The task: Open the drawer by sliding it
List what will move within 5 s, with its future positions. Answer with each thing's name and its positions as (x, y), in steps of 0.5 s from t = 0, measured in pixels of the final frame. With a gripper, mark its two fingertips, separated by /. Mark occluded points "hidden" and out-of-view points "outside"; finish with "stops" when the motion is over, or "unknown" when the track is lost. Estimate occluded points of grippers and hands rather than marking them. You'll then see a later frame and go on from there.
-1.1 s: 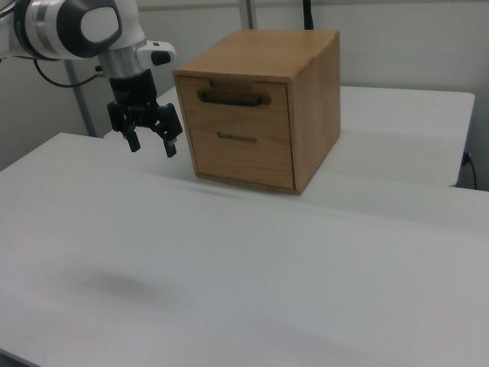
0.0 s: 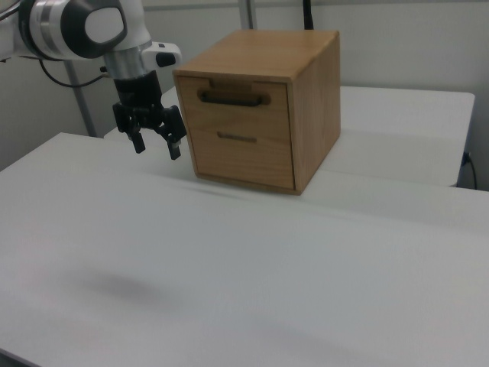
gripper: (176, 158)/(144, 152) (173, 163)/(153, 151) (171, 158)/(166, 137) (189, 144)/(199, 116) (209, 129)/(217, 98) (222, 114)/(227, 89) (226, 106)/(228, 97) (226, 105)/(228, 98) (231, 106)/(234, 93) stops

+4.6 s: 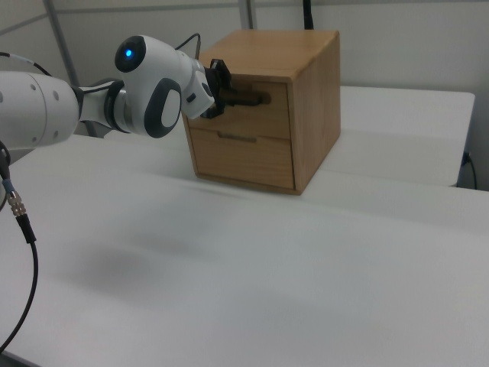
wooden drawer with black handle: (235, 108) (235, 108) (235, 108) (234, 110) (231, 115) (227, 120) (224, 124) (220, 127) (217, 130) stops
gripper: (232, 105)/(234, 92) (231, 108)/(234, 96) (231, 108)/(233, 98) (231, 105)/(232, 99) (230, 106)/(231, 100) (214, 120)/(215, 114) (196, 134)/(197, 129) (190, 137)/(192, 134) (178, 136)/(188, 115) (157, 131)/(170, 99) (144, 152)/(134, 132)

